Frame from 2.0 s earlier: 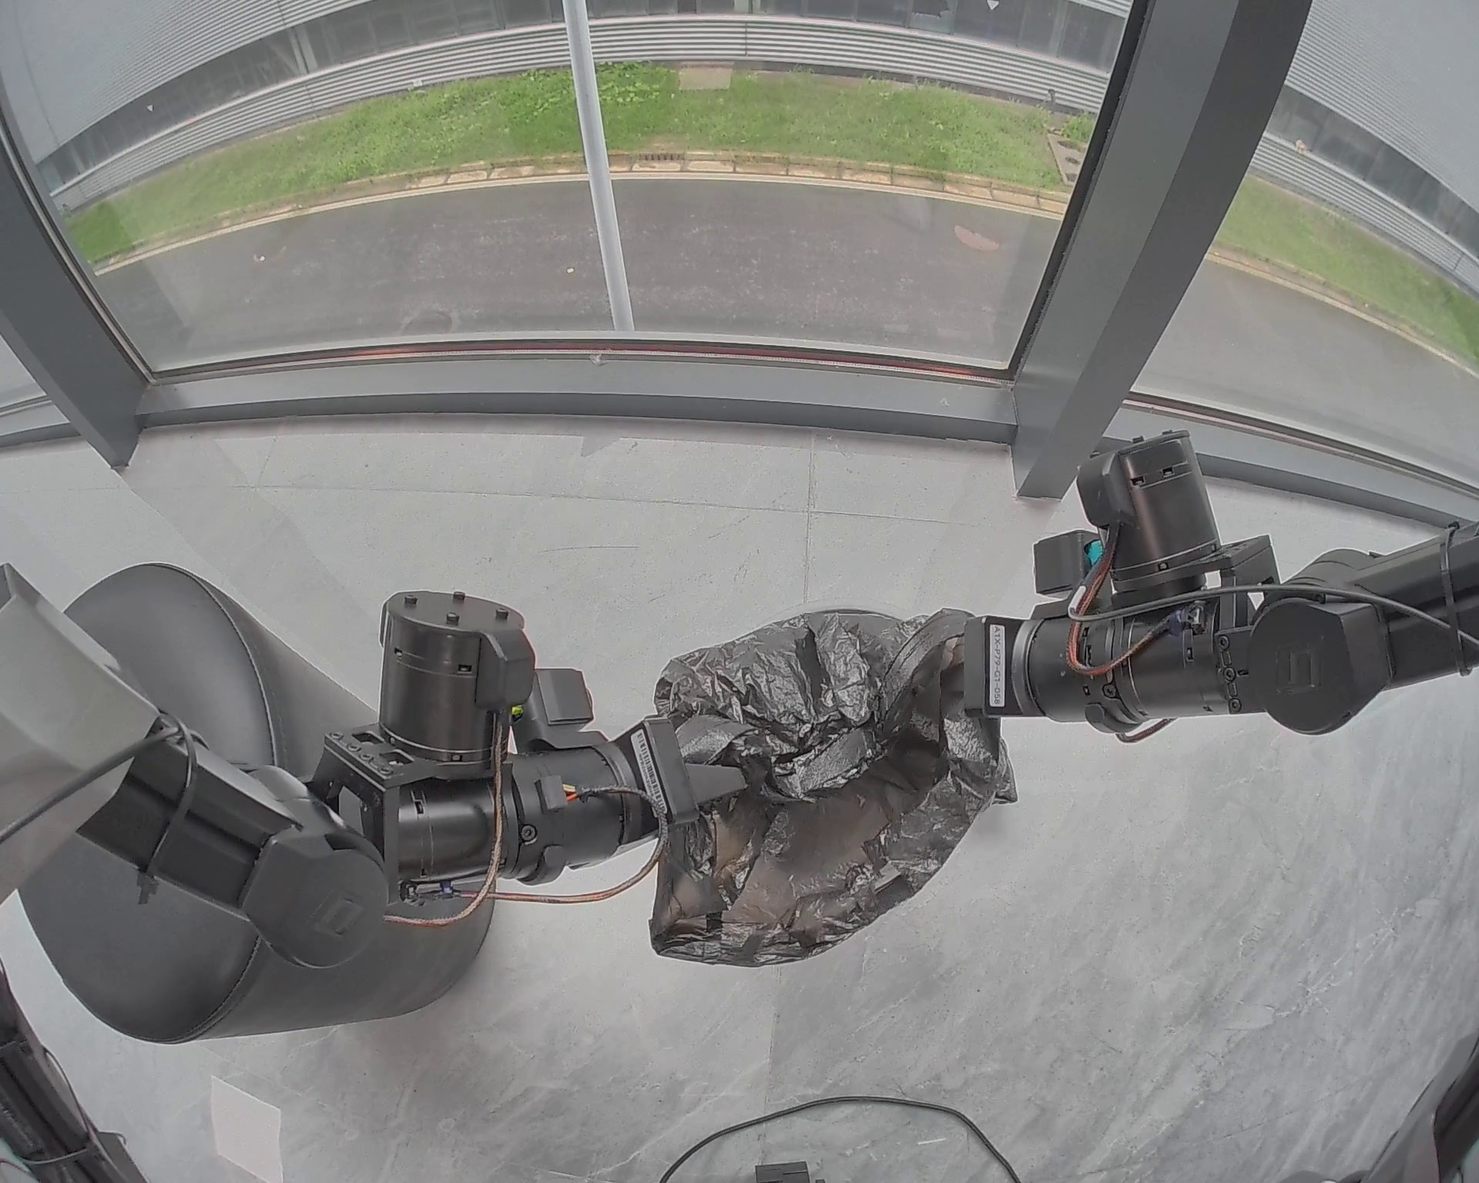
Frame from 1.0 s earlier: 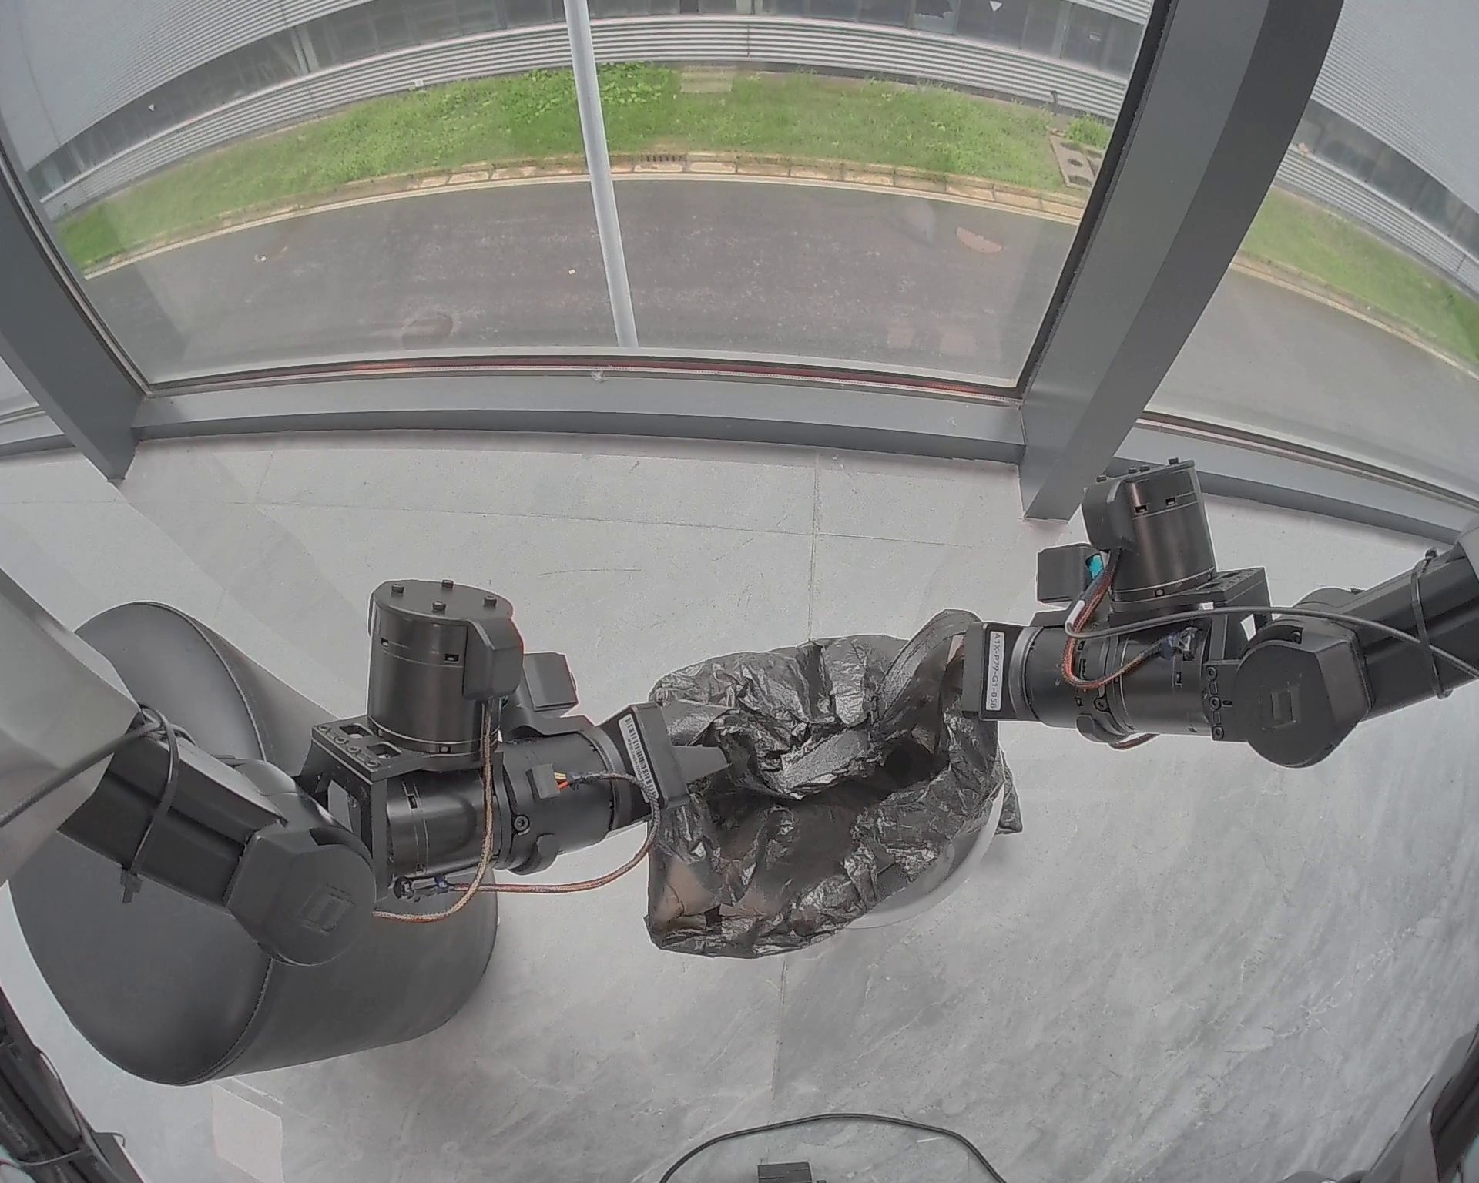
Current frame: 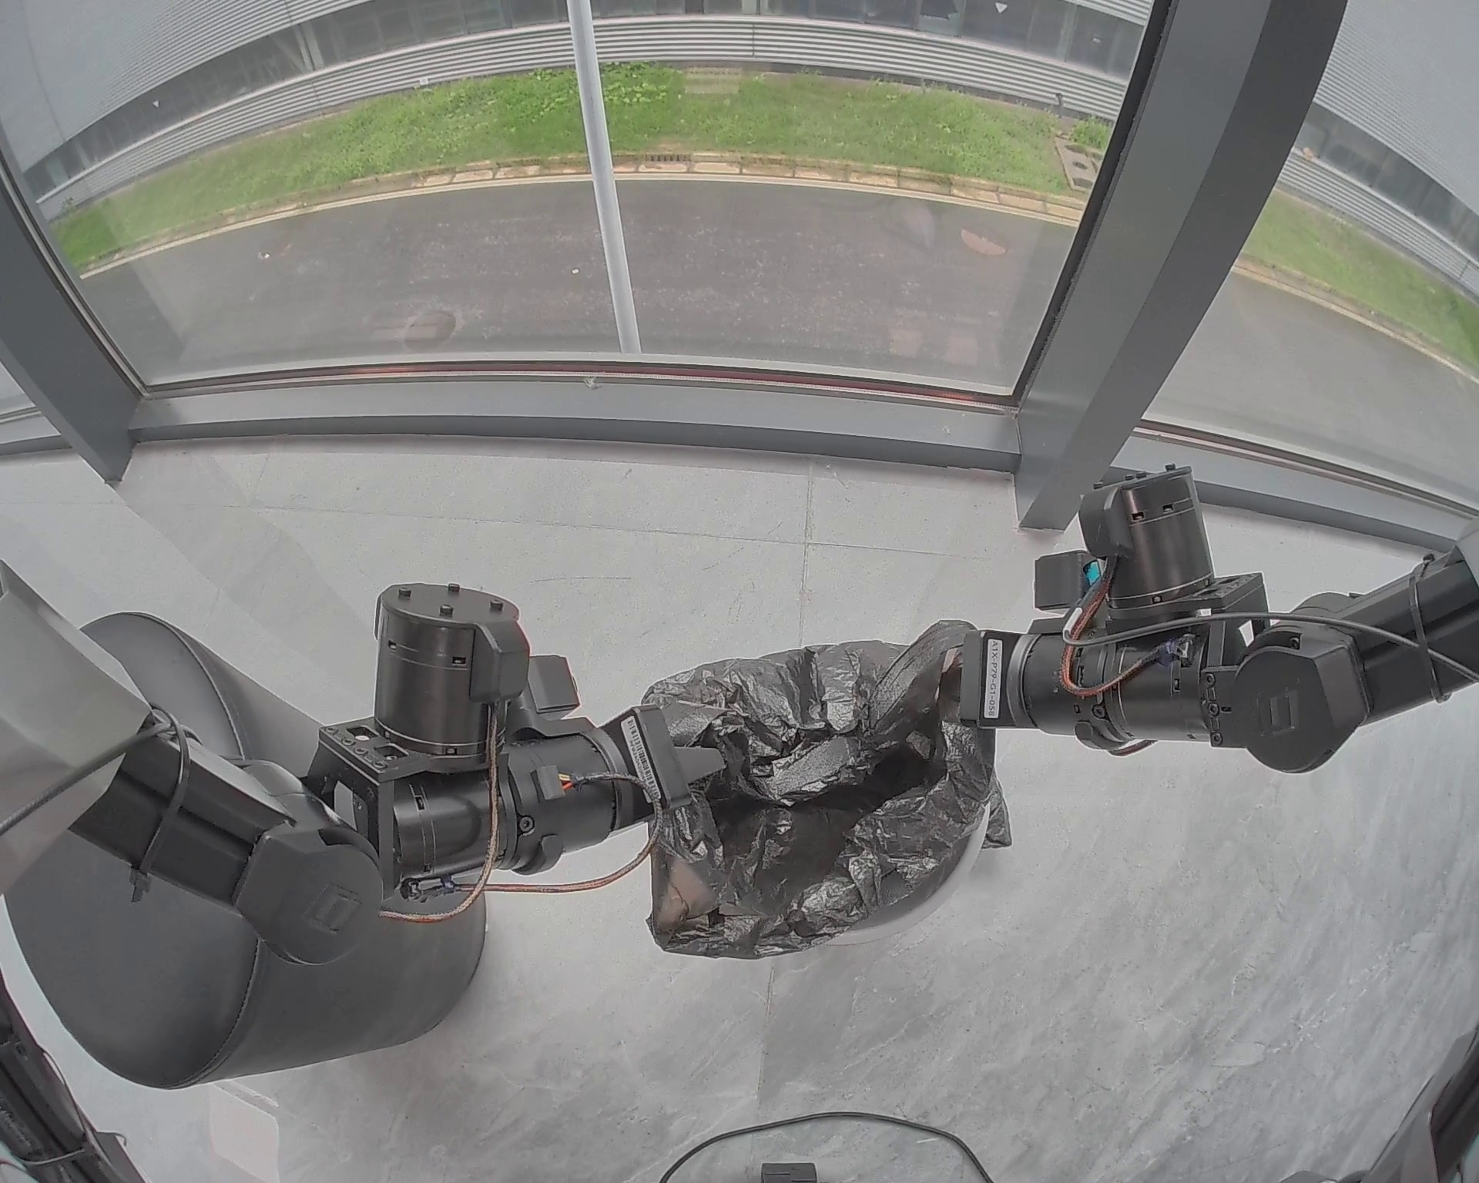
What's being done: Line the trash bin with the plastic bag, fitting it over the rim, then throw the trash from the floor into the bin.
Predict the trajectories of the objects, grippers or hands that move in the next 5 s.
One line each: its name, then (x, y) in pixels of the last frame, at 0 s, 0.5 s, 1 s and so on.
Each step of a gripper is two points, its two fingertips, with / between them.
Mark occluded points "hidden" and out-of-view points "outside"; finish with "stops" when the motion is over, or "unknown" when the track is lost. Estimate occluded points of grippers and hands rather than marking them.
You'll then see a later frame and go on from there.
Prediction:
black plastic bin bag: (813, 788) (818, 820) (835, 878) (840, 894) (841, 900) (841, 897) (841, 880) (845, 853) (848, 827) stops
round grey trash bin: (841, 788) (846, 855) (848, 868) (848, 871) (848, 871) (848, 857) (846, 821) (846, 805) stops
crumpled black and clear plastic trash: (959, 783) (964, 834) hidden hidden hidden hidden hidden hidden hidden hidden hidden
robot's left gripper: (715, 778)/(720, 776) (714, 782)/(719, 779) (746, 849)/(751, 846) (736, 896)/(742, 894) (726, 898)/(732, 896) (735, 885)/(741, 883) (734, 891)/(739, 889) (726, 833)/(731, 830) (704, 798)/(709, 795) (708, 759)/(713, 756) (698, 778)/(703, 775)
robot's right gripper: (945, 688)/(950, 688) (953, 732)/(957, 732) (977, 847)/(981, 846) (979, 883)/(983, 882) (988, 903)/(992, 902) (1002, 912)/(1005, 911) (1004, 909)/(1007, 909) (1007, 854)/(1010, 854) (1014, 860)/(1018, 860) (1014, 824)/(1017, 824) (1015, 814)/(1019, 814)

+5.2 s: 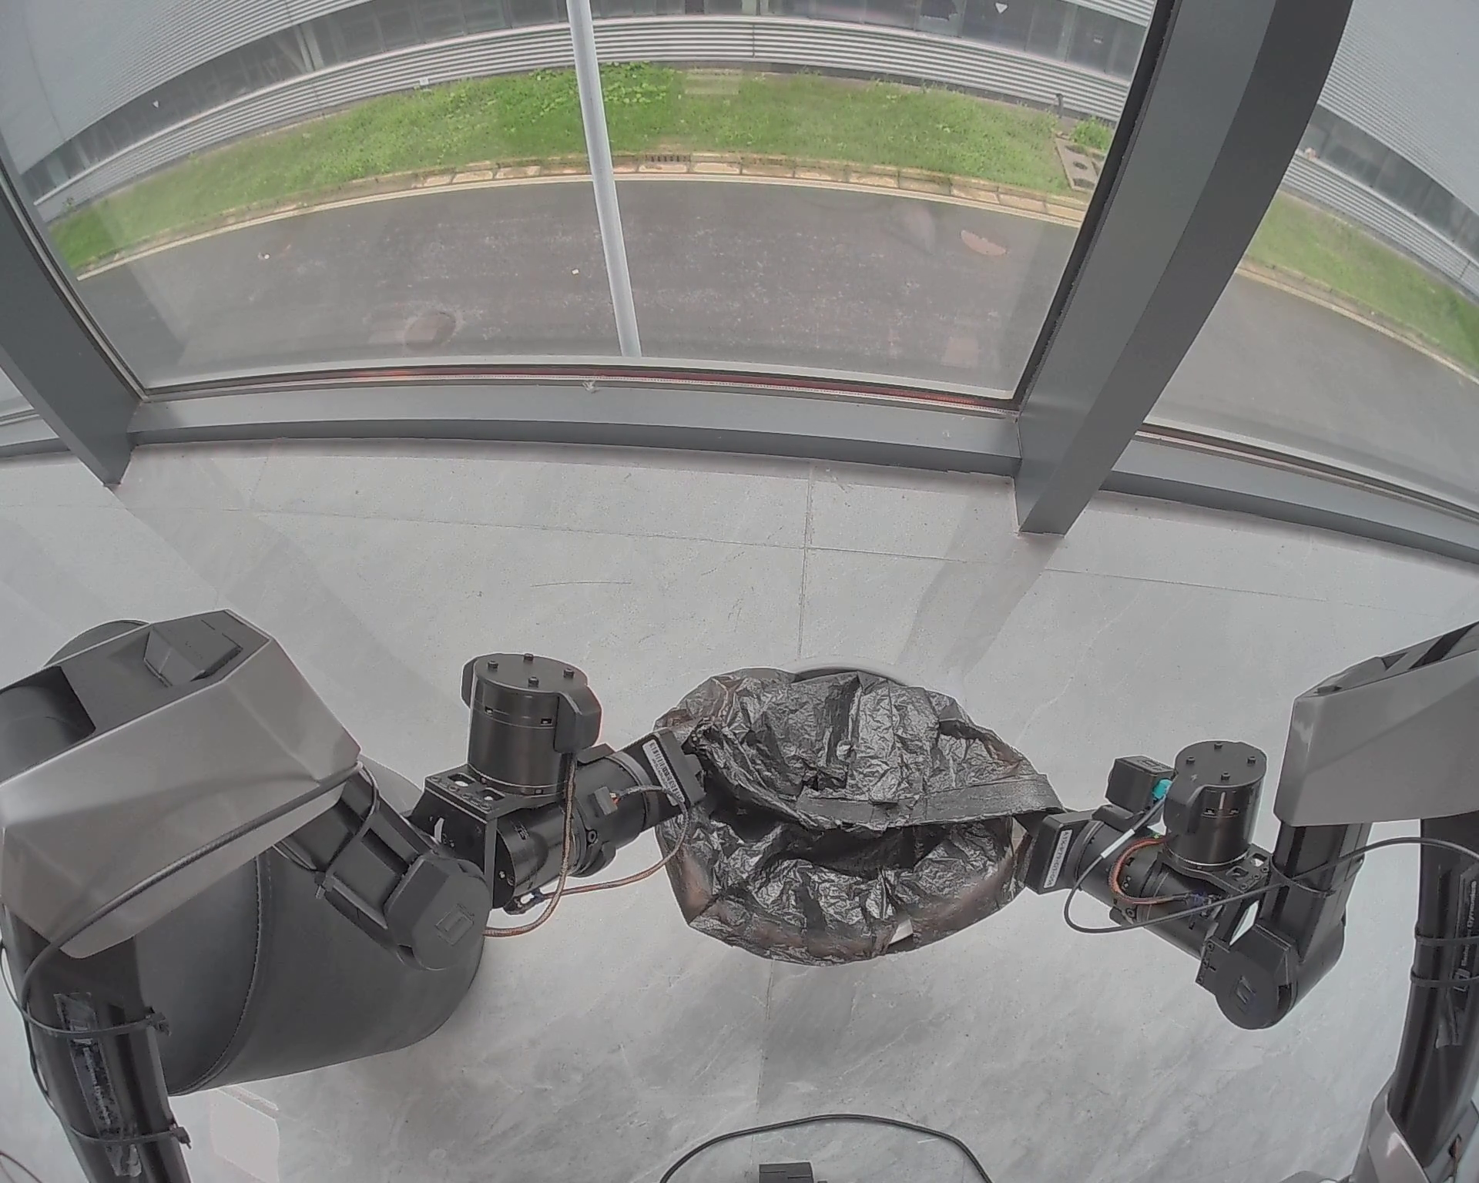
black plastic bin bag: (848, 816) (848, 813) (855, 812) (857, 811) (848, 810) (841, 809) (837, 809) (830, 809) (823, 809) stops
robot's left gripper: (690, 780)/(695, 778) (680, 778)/(684, 775) (680, 778)/(685, 775) (680, 774)/(685, 771) (679, 774)/(684, 771) (680, 773)/(685, 771) (678, 758)/(683, 755) stops
robot's right gripper: (1016, 811)/(1019, 811) (1021, 801)/(1024, 801) (1035, 789)/(1038, 788) (1039, 789)/(1042, 789) (1035, 800)/(1042, 799) (995, 803)/(1082, 792) (942, 749)/(1040, 707) (811, 788)/(912, 710) (786, 831)/(883, 744) (797, 850)/(891, 766) (788, 859)/(880, 777)

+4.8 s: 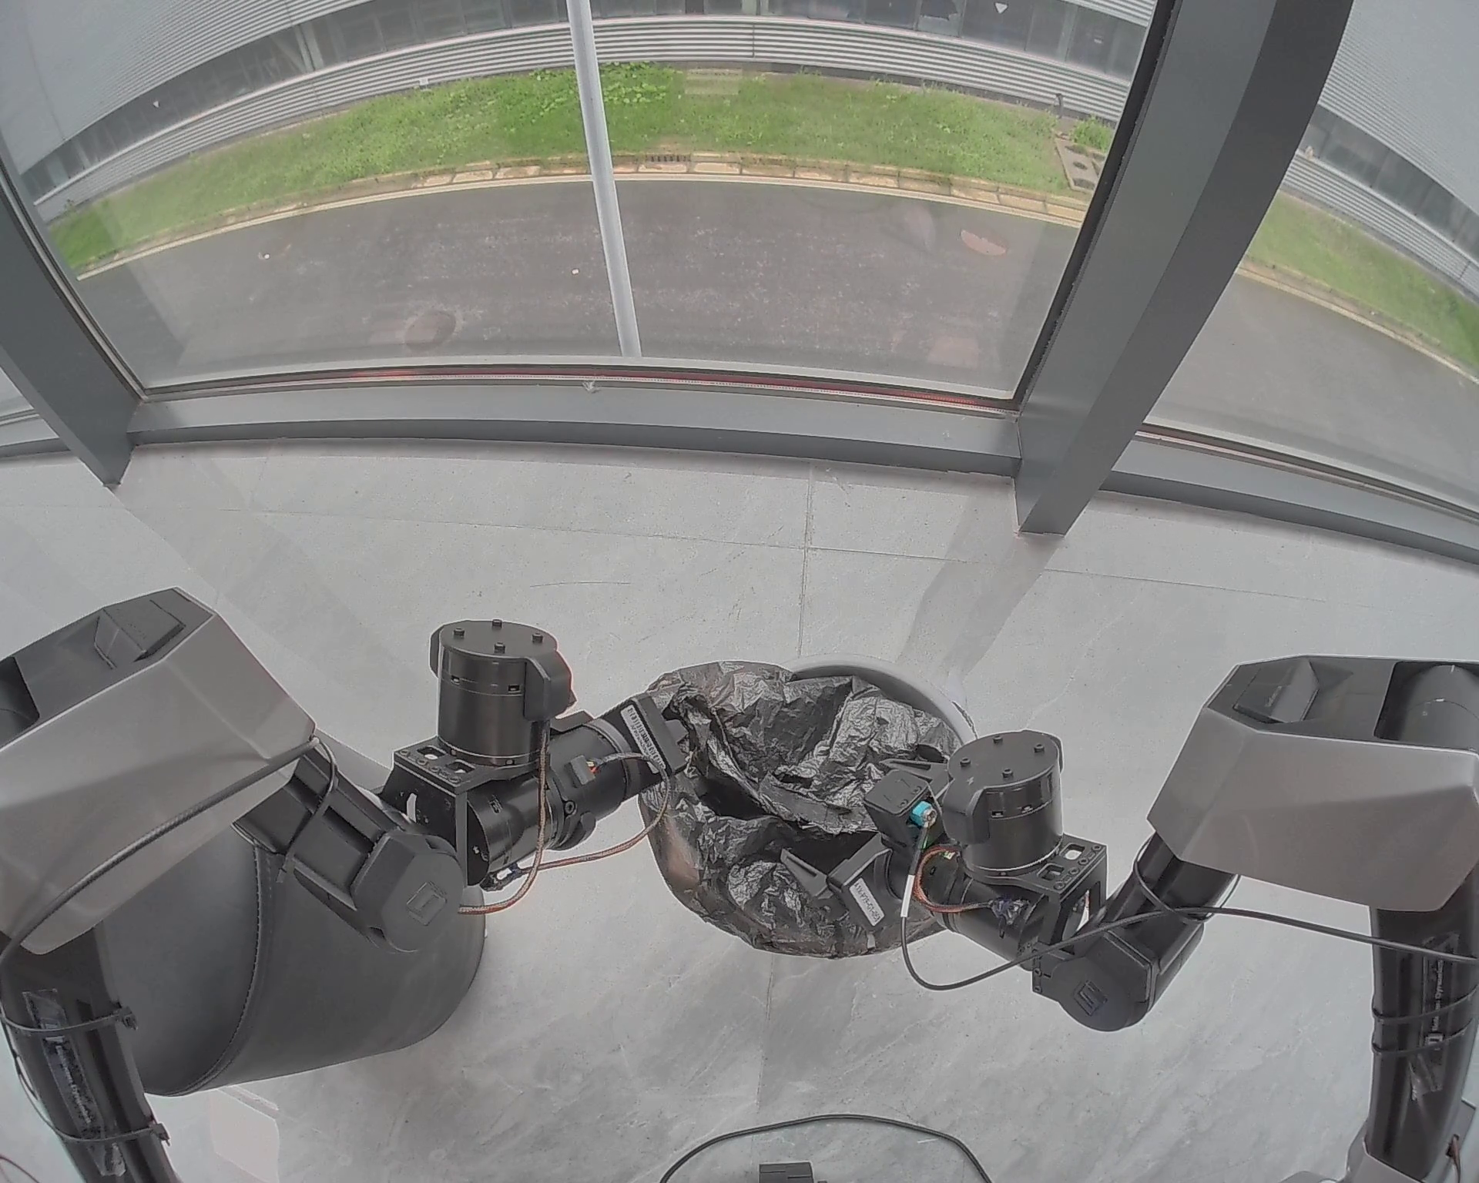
black plastic bin bag: (818, 809) (818, 809) (819, 807) (821, 802) (827, 784) (837, 774) (837, 774) (833, 776) (832, 778) (831, 779) (839, 792)
robot's left gripper: (676, 747)/(681, 745) (676, 747)/(681, 745) (676, 747)/(681, 744) (676, 747)/(680, 744) (675, 745)/(680, 742) (693, 731)/(698, 729) (685, 739)/(690, 737) (679, 730)/(684, 728) (681, 741)/(686, 739) (680, 749)/(684, 747) (638, 759)/(728, 726)
robot's right gripper: (792, 858)/(885, 775) (793, 850)/(881, 773) (841, 804)/(845, 800) (883, 716)/(887, 713) (907, 631)/(912, 629) (928, 623)/(932, 621) (933, 618)/(938, 616) (924, 624)/(928, 622) (920, 632)/(924, 631) (929, 645)/(933, 644) (882, 632)/(984, 598)

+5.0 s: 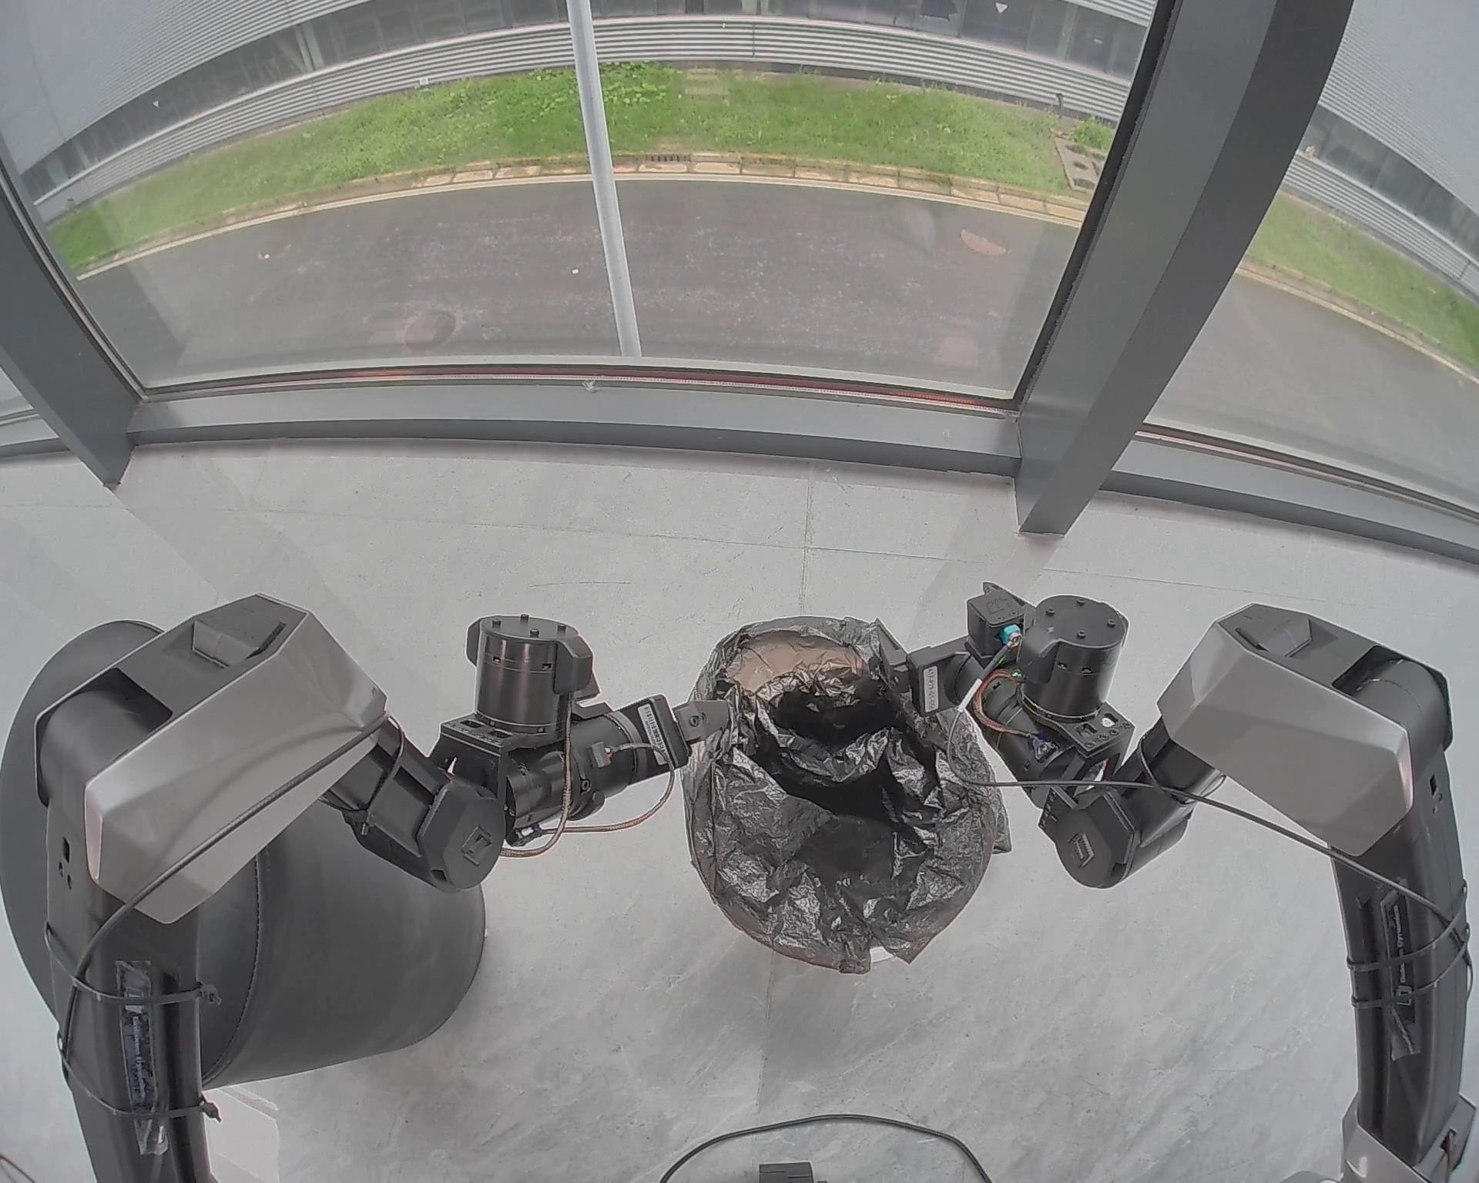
robot's left gripper: (638, 759)/(728, 726) (638, 751)/(728, 716) (641, 774)/(735, 729) (665, 805)/(763, 763) (667, 813)/(766, 772) (666, 821)/(765, 781) (674, 810)/(772, 769) (670, 806)/(769, 764) (655, 779)/(754, 734) stops
robot's right gripper: (882, 632)/(984, 598) (882, 625)/(984, 590) (841, 630)/(950, 600) (795, 704)/(903, 684) (748, 730)/(854, 723) (723, 765)/(826, 751) (747, 776)/(844, 765) (754, 724)/(854, 718) (810, 692)/(922, 690) (1001, 642)/(1099, 641) (962, 671)/(1050, 655)

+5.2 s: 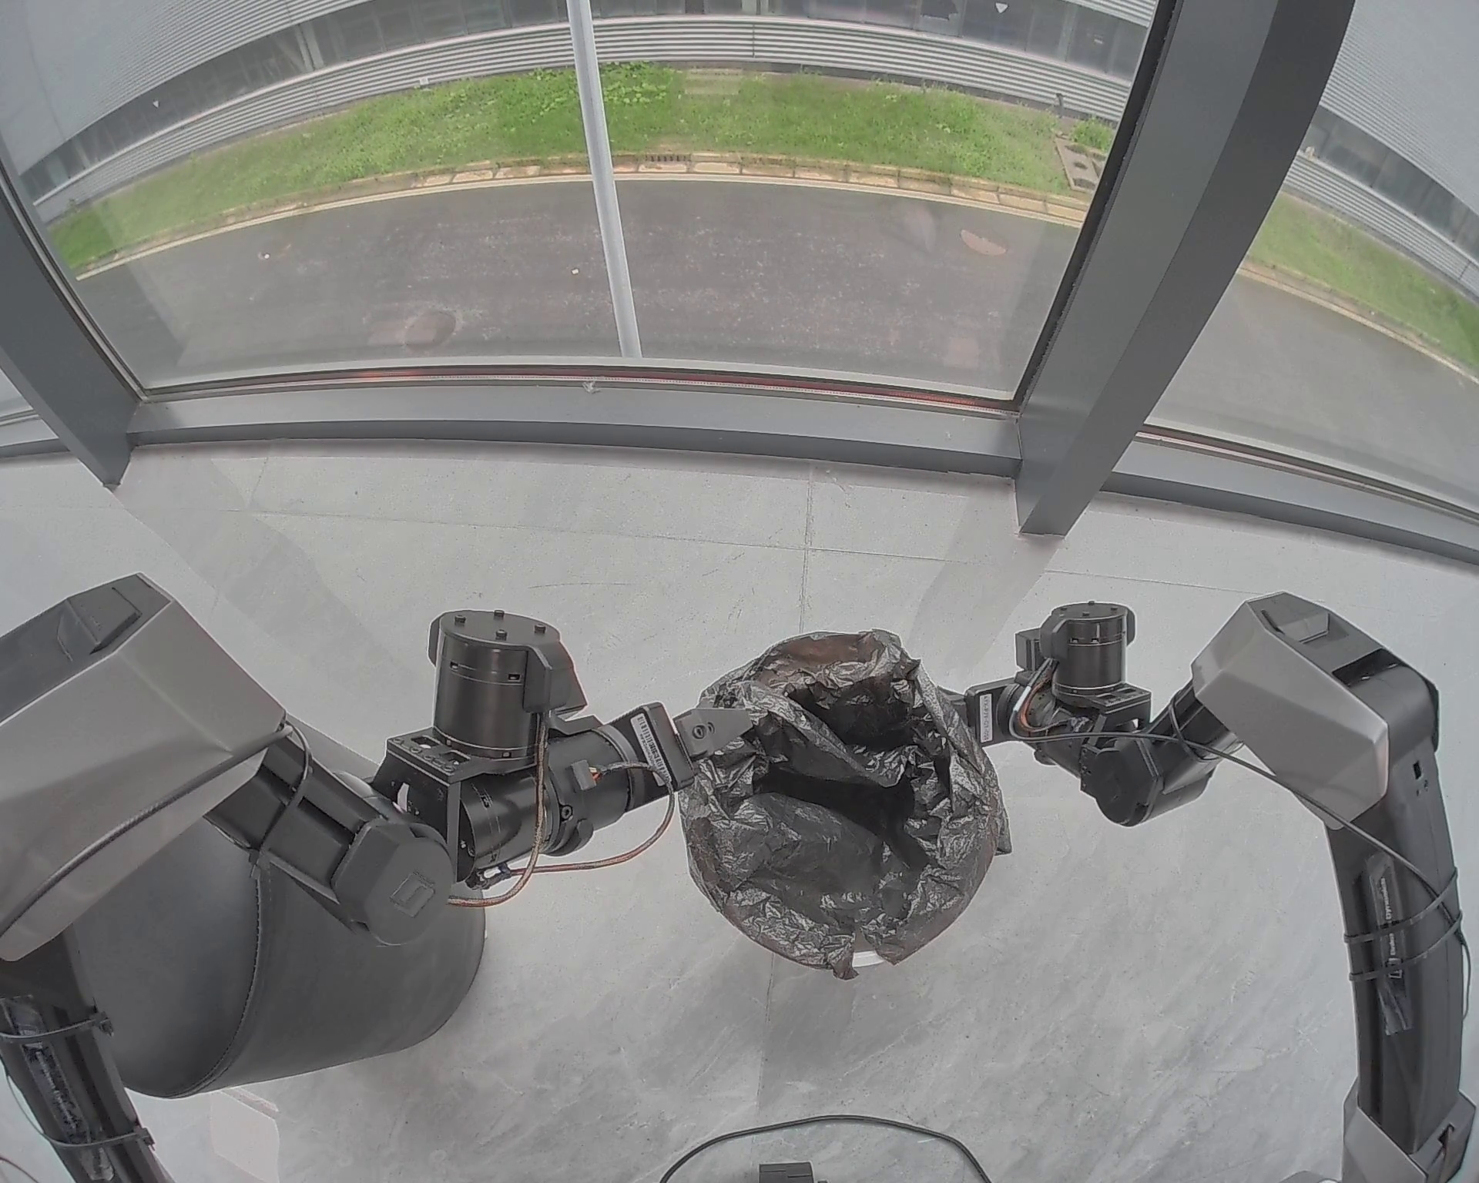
crumpled black and clear plastic trash: (957, 776) (957, 776) (957, 776) (957, 776) (957, 776) (957, 776) (957, 776) (959, 773) (970, 729) (981, 625) (897, 625)
robot's left gripper: (647, 772)/(746, 725) (647, 778)/(745, 732) (649, 785)/(747, 740) (649, 787)/(747, 743) (650, 787)/(748, 743) (653, 784)/(749, 740) (654, 787)/(750, 744) (656, 798)/(752, 756) (656, 796)/(752, 754) (653, 786)/(750, 742) (653, 780)/(750, 736)
robot's right gripper: (942, 693)/(1028, 675) (918, 717)/(999, 697) (916, 740)/(996, 720) (917, 760)/(996, 738) (921, 777)/(1001, 754) (930, 792)/(1010, 768) (923, 787)/(1002, 764) (946, 783)/(973, 775) (971, 748)/(976, 747) (1041, 596)/(1048, 595) (891, 639)/(900, 636)

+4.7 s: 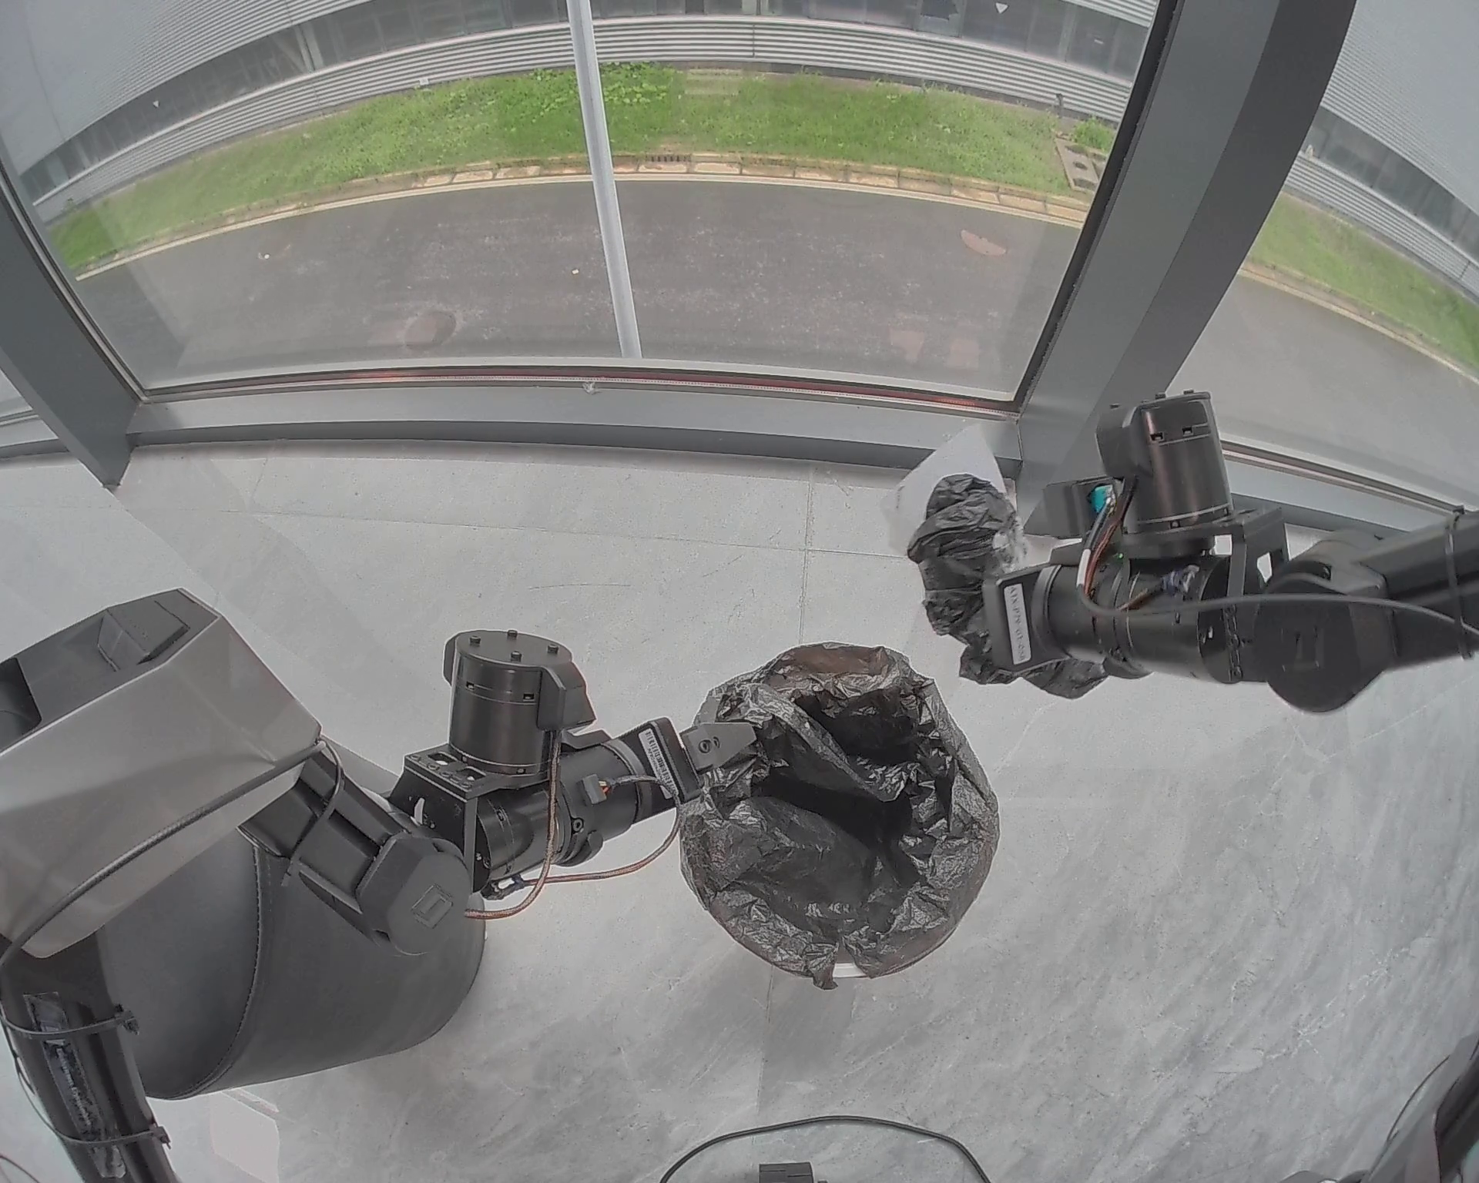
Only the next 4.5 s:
crumpled black and clear plastic trash: (984, 578) (839, 656) (817, 717) (833, 752) (825, 772) (816, 771) (807, 775) (804, 800) stops
robot's left gripper: (653, 782)/(750, 738) (654, 781)/(751, 737) (654, 784)/(752, 741) (655, 786)/(752, 743) (637, 755)/(733, 707) (619, 717)/(716, 663) (613, 703)/(711, 648) stops
robot's right gripper: (992, 605)/(1000, 602) (869, 705)/(878, 702) (848, 776)/(856, 772) (859, 786)/(866, 783) (847, 834)/(876, 820) (789, 827)/(899, 778) (731, 832)/(845, 777) (744, 827)/(844, 785) (775, 827)/(870, 791) (776, 787)/(878, 750)

